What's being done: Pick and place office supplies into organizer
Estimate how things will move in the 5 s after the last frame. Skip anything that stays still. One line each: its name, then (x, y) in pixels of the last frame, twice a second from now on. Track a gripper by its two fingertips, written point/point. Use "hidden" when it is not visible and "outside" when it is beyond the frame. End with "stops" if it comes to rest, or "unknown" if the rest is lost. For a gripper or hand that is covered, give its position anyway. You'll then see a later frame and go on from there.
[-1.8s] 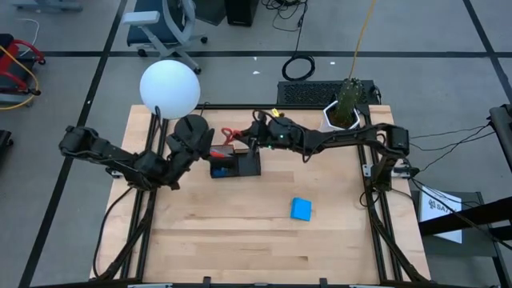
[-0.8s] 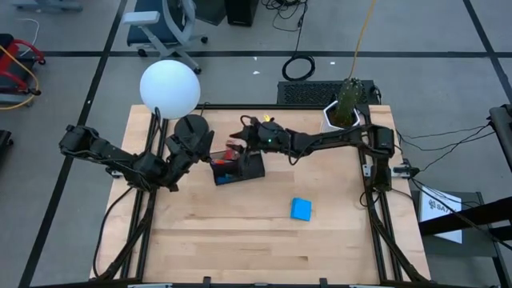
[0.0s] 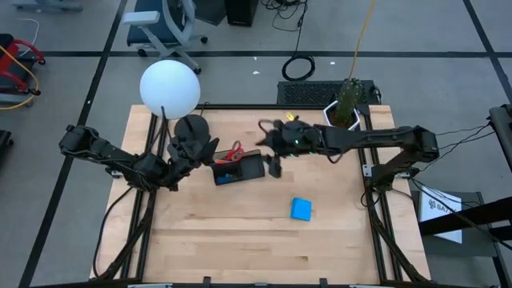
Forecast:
blue sticky note pad: (301, 209) (301, 209) (301, 209) (301, 209) (301, 209) (301, 208) (298, 202) (284, 189) (269, 177) (255, 168) (250, 164)
robot's left gripper: (218, 139)/(210, 137) (225, 151)/(216, 148) (228, 158)/(220, 155) (229, 160)/(222, 157) (229, 160)/(222, 157) (229, 161)/(222, 158) (229, 161)/(222, 158) (229, 161)/(222, 159) (229, 160)/(221, 158) stops
robot's right gripper: (253, 153)/(255, 142) (285, 199)/(282, 188) (289, 214)/(287, 203) (291, 225)/(293, 213) (293, 217)/(297, 208) (298, 218)/(300, 212) (294, 214)/(294, 214) (287, 193)/(287, 193) (273, 167)/(273, 167) (260, 166)/(260, 166) (253, 162)/(253, 162)

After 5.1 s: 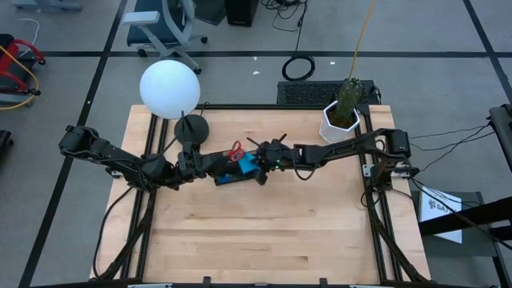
robot's left gripper: (229, 157)/(222, 154) (229, 158)/(222, 156) (220, 152)/(211, 152) (201, 137)/(196, 141) (196, 133)/(193, 139) (192, 126)/(192, 135) (199, 132)/(199, 142) (205, 127)/(206, 138) (204, 124)/(205, 135) (196, 131)/(195, 142) (188, 137)/(187, 148)
robot's right gripper: (251, 160)/(251, 160) (249, 161)/(250, 158) (249, 161)/(254, 153) (259, 151)/(263, 143) (271, 142)/(274, 134) (282, 147)/(283, 138) (312, 141)/(311, 129) (329, 140)/(326, 130) (351, 135)/(348, 125) (358, 136)/(354, 126) (364, 140)/(360, 130)

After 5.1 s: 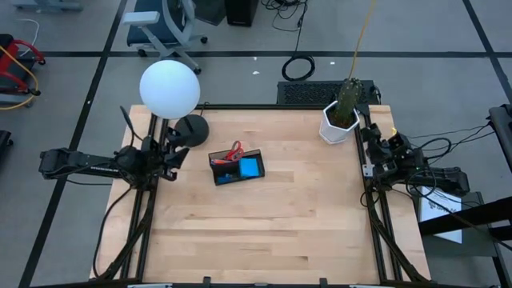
robot's left gripper: (190, 138)/(189, 149) (187, 139)/(185, 151) (193, 152)/(191, 163) (200, 164)/(198, 175) stops
robot's right gripper: (366, 140)/(361, 130) (362, 145)/(356, 135) (346, 148)/(341, 139) (326, 173)/(323, 164) (321, 169)/(321, 159) stops

